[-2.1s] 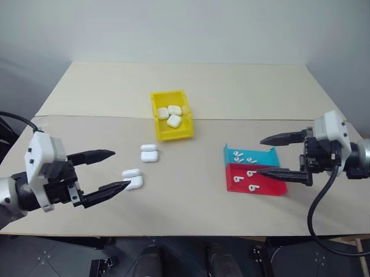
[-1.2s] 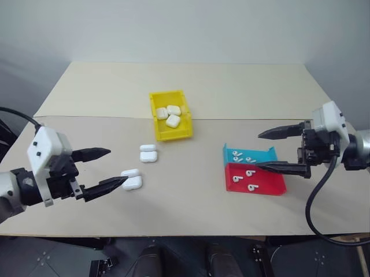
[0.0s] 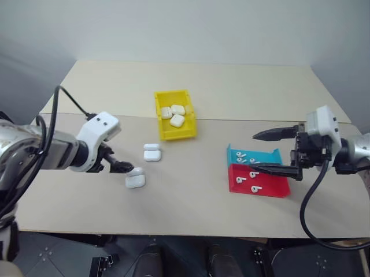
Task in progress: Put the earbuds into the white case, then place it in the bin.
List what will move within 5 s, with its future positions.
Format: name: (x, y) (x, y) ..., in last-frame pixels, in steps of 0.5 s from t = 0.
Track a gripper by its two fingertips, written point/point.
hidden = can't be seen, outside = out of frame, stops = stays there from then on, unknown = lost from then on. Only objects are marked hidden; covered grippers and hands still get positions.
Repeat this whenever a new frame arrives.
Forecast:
left gripper: (114, 153)/(134, 168) (112, 148)/(129, 166) (137, 164)/(147, 175) (152, 179)/(158, 184) (155, 181)/(159, 185) (131, 191)/(135, 195) (126, 190)/(130, 194) (122, 194)/(126, 199) (121, 183)/(125, 188) (120, 172)/(123, 177) (112, 163)/(115, 167)
right gripper: (252, 137)/(249, 166) (249, 143)/(245, 170) (250, 142)/(245, 169) (252, 142)/(247, 169) (253, 143)/(248, 171) (256, 143)/(252, 170) (257, 142)/(253, 169) (260, 143)/(256, 171) (260, 141)/(255, 170) (259, 140)/(254, 169) (255, 142)/(251, 171)

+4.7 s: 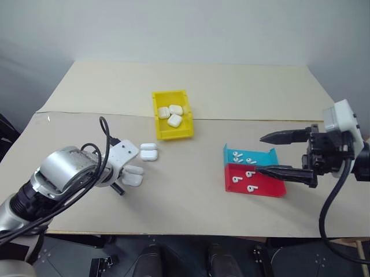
left gripper: (120, 172)/(123, 177) (108, 157)/(110, 160) (132, 138)/(133, 140) (129, 159)/(131, 162) (127, 180)/(129, 183) (126, 180)/(128, 184) (129, 171)/(130, 175) (119, 160)/(120, 169) (119, 154)/(119, 174) (129, 158)/(129, 179) (139, 162)/(139, 185)
right gripper: (259, 140)/(254, 169) (253, 144)/(248, 172) (245, 145)/(240, 173) (242, 147)/(236, 175) (239, 149)/(233, 178) (240, 150)/(234, 180) stops

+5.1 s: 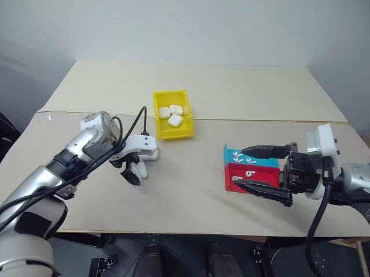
white earbud case with open lid: (138, 172) (137, 172) (137, 172) (140, 170) (142, 168) (142, 168) (143, 168) (143, 169) (142, 170) (142, 163) (146, 126)
left gripper: (139, 162)/(140, 185) (134, 163)/(135, 186) (132, 164)/(134, 186) (132, 165)/(134, 182) (128, 170)/(129, 179) (134, 160)/(132, 177) (139, 153)/(135, 175) (138, 157)/(136, 179) (138, 161)/(138, 183) (138, 157)/(141, 176) (145, 122)/(153, 141)
right gripper: (240, 151)/(233, 182) (240, 151)/(233, 182) (239, 152)/(232, 183) (238, 153)/(231, 183) (239, 152)/(232, 183) (239, 152)/(232, 183) (238, 152)/(232, 182) (239, 152)/(232, 183) (239, 152)/(232, 183) (240, 150)/(233, 181) (244, 140)/(237, 169)

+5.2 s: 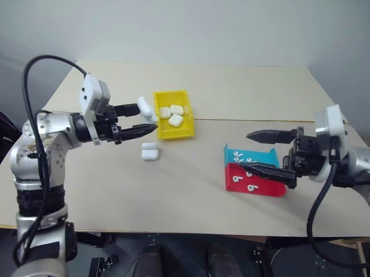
white earbud case with open lid: (147, 111) (185, 137) (201, 147) (201, 150) (200, 151) (199, 151) (197, 150) (195, 150) (193, 151) (189, 151) (192, 147)
white earbud: (238, 179) (238, 179) (238, 179) (238, 179) (238, 179) (238, 179) (238, 179) (238, 179) (237, 179) (236, 170) (228, 141)
left gripper: (147, 108)/(158, 126) (184, 132)/(195, 155) (200, 141)/(211, 167) (200, 144)/(211, 169) (199, 145)/(210, 169) (198, 145)/(208, 169) (197, 144)/(207, 168) (194, 144)/(205, 167) (193, 145)/(202, 168) (188, 145)/(198, 168) (191, 142)/(201, 165)
right gripper: (246, 136)/(238, 164) (256, 153)/(257, 181) (250, 175)/(255, 190) (247, 179)/(250, 195) (246, 176)/(248, 192) (245, 168)/(248, 186) (241, 163)/(245, 183) (234, 171)/(236, 184) (233, 172)/(233, 183) (234, 166)/(233, 173) (228, 137)/(224, 145)

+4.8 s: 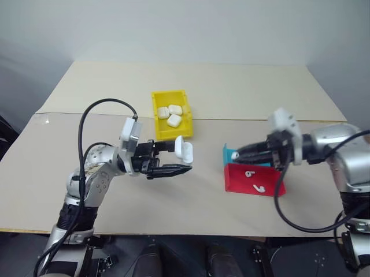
white earbud case with open lid: (184, 151) (205, 142) (209, 138) (208, 136) (207, 136) (198, 135) (186, 136) (180, 139) (190, 141) stops
white earbud: (236, 156) (216, 118) (210, 115) (211, 121) (213, 124) (203, 200) (191, 262) hidden (181, 274) stops
left gripper: (183, 145)/(193, 168) (203, 137)/(213, 161) (207, 132)/(218, 156) (207, 132)/(217, 155) (206, 132)/(217, 155) (197, 131)/(209, 153) (185, 133)/(196, 153) (179, 135)/(191, 156) (189, 135)/(201, 159) stops
right gripper: (235, 152)/(232, 160) (217, 115)/(210, 122) (211, 112)/(204, 119) (212, 117)/(205, 126) (210, 114)/(205, 135) (222, 111)/(215, 133) (245, 119)/(234, 140) (253, 156)/(255, 181) (250, 163)/(255, 179) (248, 166)/(251, 175) (245, 164)/(247, 175)

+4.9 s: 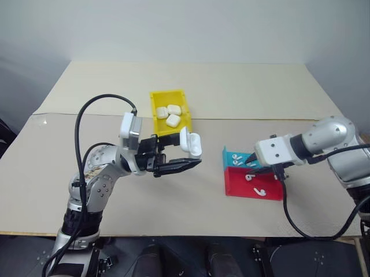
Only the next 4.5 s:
right gripper: (245, 163)/(247, 173) (248, 170)/(249, 181) (250, 172)/(251, 181) (250, 168)/(254, 183) (249, 166)/(256, 183) (247, 167)/(253, 181) (251, 170)/(255, 185) (255, 172)/(259, 187) (255, 172)/(260, 185) (254, 172)/(262, 184)

